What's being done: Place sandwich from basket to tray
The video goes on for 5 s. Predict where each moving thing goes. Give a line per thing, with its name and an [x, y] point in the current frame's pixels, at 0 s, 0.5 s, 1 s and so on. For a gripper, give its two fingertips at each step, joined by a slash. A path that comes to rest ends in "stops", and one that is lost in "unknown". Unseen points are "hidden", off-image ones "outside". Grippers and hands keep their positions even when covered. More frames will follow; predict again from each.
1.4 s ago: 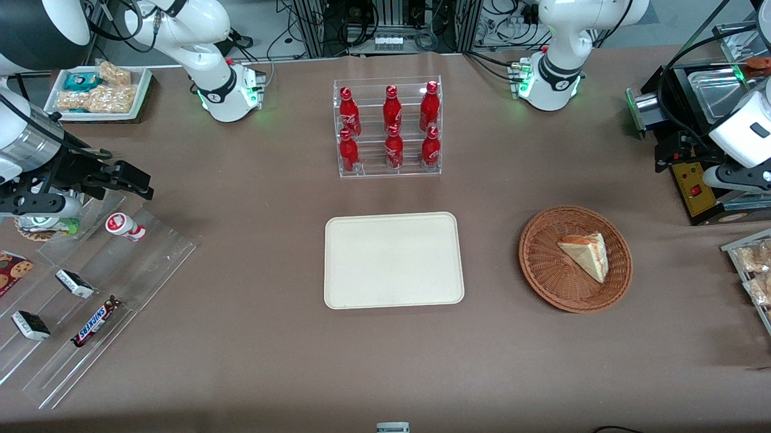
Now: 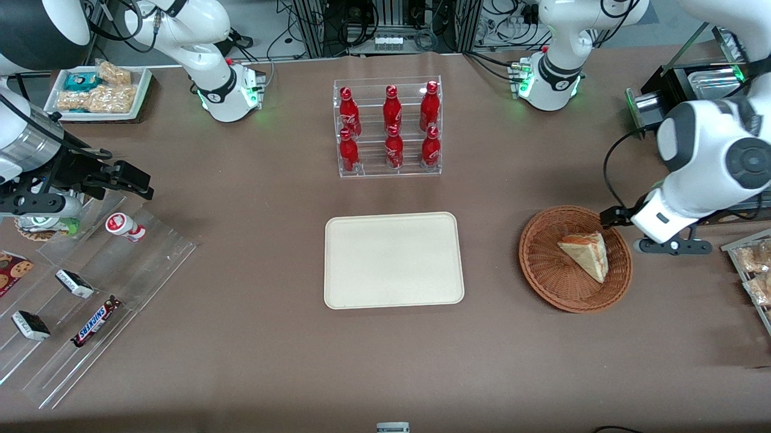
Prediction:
triangular sandwich: [587, 254] [587, 254] [587, 254] [587, 251] [510, 255] [433, 258] [396, 256] [390, 258] stops
right gripper: [602, 215]/[606, 225] [595, 239]/[600, 248] [587, 253]/[593, 263] [588, 247]/[595, 259] [507, 253]/[518, 260] [426, 260]/[441, 261] [389, 257]/[404, 257] [383, 258]/[400, 258] [408, 248]/[426, 250] [468, 239]/[486, 242] [526, 236]/[542, 239]

